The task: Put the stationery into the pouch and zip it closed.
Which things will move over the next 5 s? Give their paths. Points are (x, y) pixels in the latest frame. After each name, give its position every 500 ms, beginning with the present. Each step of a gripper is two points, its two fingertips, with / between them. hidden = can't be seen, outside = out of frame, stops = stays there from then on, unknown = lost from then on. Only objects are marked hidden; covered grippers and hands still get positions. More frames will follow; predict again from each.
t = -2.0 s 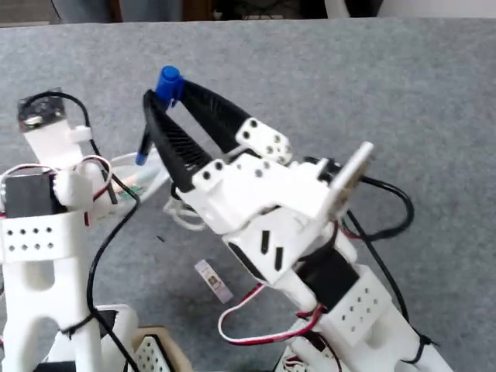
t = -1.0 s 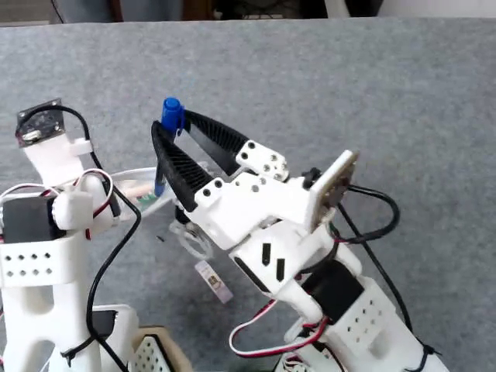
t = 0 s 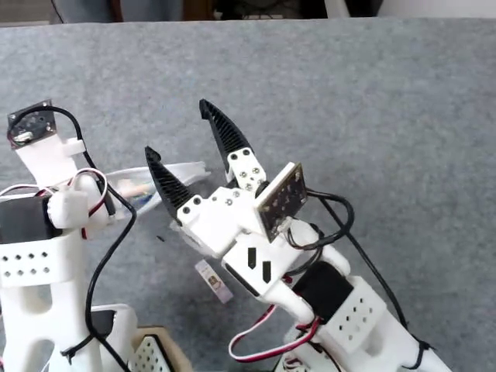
translucent zip pouch: (147, 186) (145, 182) (143, 175) stops
left gripper: (110, 199)/(106, 203) (108, 193)/(104, 197) (104, 179)/(100, 183) (102, 179)/(99, 183) (99, 179)/(96, 183) stops
right gripper: (148, 148)/(203, 102) (211, 139)/(251, 114) (243, 168)/(281, 152) (248, 207)/(283, 188) (227, 234)/(259, 214) (205, 261)/(236, 239) (190, 280)/(221, 257) (188, 288)/(219, 265) (197, 287)/(225, 266) (203, 284)/(223, 269) (211, 264)/(226, 253)

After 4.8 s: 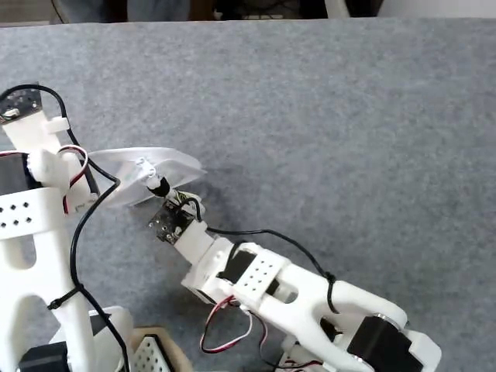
lilac pencil lead case: hidden hidden hidden (229, 158) (163, 161) (161, 125) (159, 90) (163, 97) (170, 162) (164, 192) (156, 186)
translucent zip pouch: (141, 176) (142, 176) (143, 176) (144, 176) (144, 176) (143, 176) (142, 175) (146, 177) (155, 180) (159, 183) (159, 184)
left gripper: (95, 180)/(91, 184) (98, 179)/(94, 183) (100, 179)/(96, 182) (102, 178)/(98, 182) (102, 179)/(98, 183) (99, 179)/(95, 183) (96, 180)/(92, 184) (100, 177)/(96, 181) (110, 171)/(106, 175) (113, 169)/(109, 173) (114, 169)/(110, 173)
right gripper: (206, 283)/(219, 274) (219, 235)/(235, 222) (232, 188)/(251, 170) (214, 161)/(234, 140) (150, 163)/(167, 143) (146, 121)/(165, 108) (143, 80)/(162, 74) (145, 84)/(165, 80) (148, 153)/(164, 142) (136, 187)/(150, 170) (123, 177)/(137, 158)

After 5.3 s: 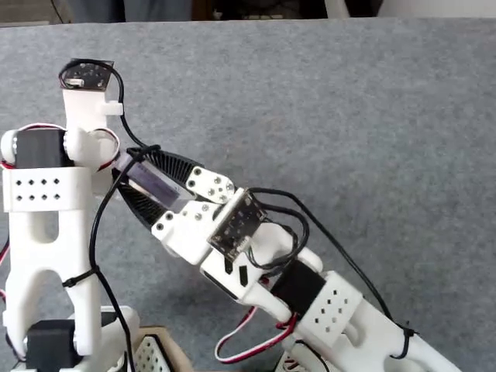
lilac pencil lead case: (151, 182) (163, 182) (175, 181) hidden hidden hidden hidden hidden hidden (326, 251) (326, 253)
translucent zip pouch: (159, 185) (159, 185) (159, 185) (159, 186) (159, 187) (159, 187) (160, 187) (163, 188) (167, 189) stops
left gripper: (115, 170)/(111, 174) (115, 170)/(112, 174) (116, 170)/(112, 174) (115, 170)/(112, 174) (115, 171)/(111, 174) (115, 171)/(111, 175) (115, 171)/(111, 175) (119, 171)/(115, 175) (125, 171)/(121, 175) (129, 170)/(126, 174) (129, 170)/(126, 174)
right gripper: (115, 170)/(129, 150) (130, 174)/(156, 141) (145, 177)/(183, 132) (158, 177)/(198, 128) (180, 183)/(219, 135) (241, 219)/(274, 181) (303, 255)/(330, 226) (319, 263)/(344, 236) (323, 265)/(348, 238) (329, 266)/(351, 240) (335, 269)/(351, 248)

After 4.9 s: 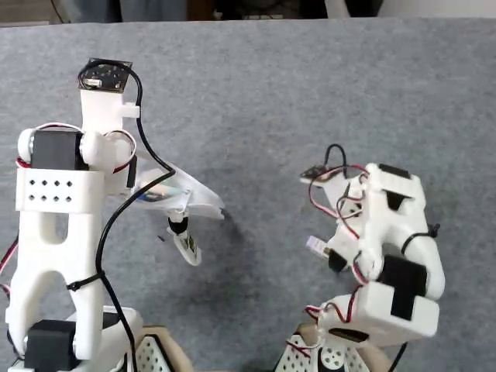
lilac pencil lead case: (326, 252) (324, 257) (322, 211) hidden (164, 161) (165, 165) (157, 169) (156, 179) (158, 189) (163, 195) (163, 195)
right gripper: (335, 267)/(353, 244) (335, 275)/(346, 262) (333, 231)/(344, 219) (237, 208)/(251, 195) (183, 178)/(195, 163) (182, 184)/(195, 168) (164, 191)/(177, 174) (163, 186)/(177, 170) (189, 171)/(212, 145) (233, 178)/(268, 142) (243, 226)/(276, 189)

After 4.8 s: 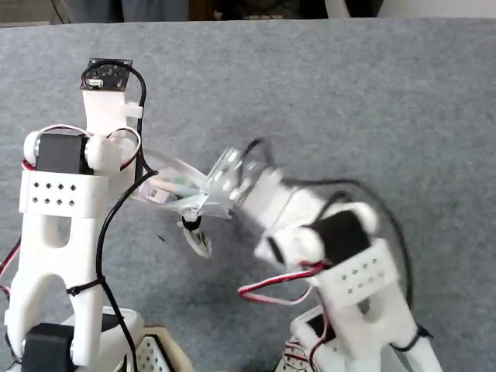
lilac pencil lead case: (163, 195) (163, 195) (163, 196) (160, 195) (162, 188) (165, 184) (163, 181) hidden hidden hidden (163, 180)
translucent zip pouch: (177, 185) (177, 185) (177, 185) (175, 184) (179, 177) (182, 173) (177, 168) (172, 161) (168, 156) (163, 158) (177, 167)
left gripper: (136, 167)/(132, 171) (136, 167)/(132, 171) (137, 168)/(133, 172) (137, 168)/(133, 172) (139, 160)/(135, 164) (141, 152)/(137, 156) (135, 147)/(131, 151) (129, 145)/(125, 149) (126, 144)/(122, 148) (123, 143)/(118, 148) (146, 142)/(129, 150)
right gripper: (239, 213)/(276, 187) (248, 246)/(276, 192) (226, 240)/(247, 184) (201, 229)/(221, 172) (223, 191)/(257, 159) (226, 216)/(263, 185) (202, 244)/(239, 210) (190, 212)/(227, 191) (193, 169)/(223, 161) (200, 168)/(214, 160) (210, 186)/(221, 178)

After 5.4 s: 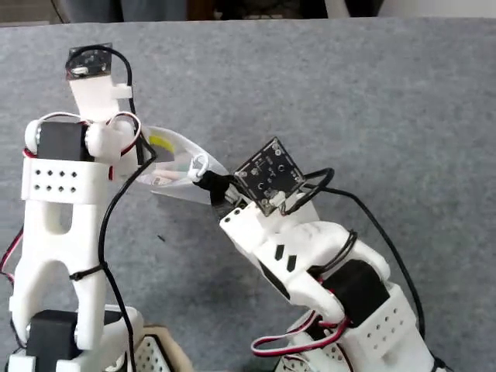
blue pen: hidden hidden hidden hidden hidden hidden hidden hidden (191, 171) (204, 173) (206, 173)
lilac pencil lead case: (164, 181) hidden (157, 163) hidden hidden hidden hidden hidden hidden hidden hidden
translucent zip pouch: (180, 167) (153, 169) (161, 163) (265, 221) (225, 217) (182, 209) (189, 174) (224, 153) (199, 173) (213, 171) (215, 170)
left gripper: (173, 148)/(133, 151) (170, 133)/(109, 150) (109, 115)/(51, 151) (68, 137)/(27, 167) (92, 150)/(50, 174) (112, 161)/(69, 181) (116, 165)/(73, 184) (118, 166)/(75, 185) (126, 184)/(79, 197) (142, 223)/(85, 223) (192, 232)/(126, 234)
right gripper: (212, 184)/(223, 177) (208, 191)/(219, 180) (221, 177)/(232, 164) (291, 128)/(305, 110) (253, 157)/(266, 140) (212, 173)/(225, 157) (227, 111)/(241, 96) (249, 93)/(263, 79) (189, 156)/(202, 140) (210, 149)/(223, 135) (211, 146)/(223, 132)

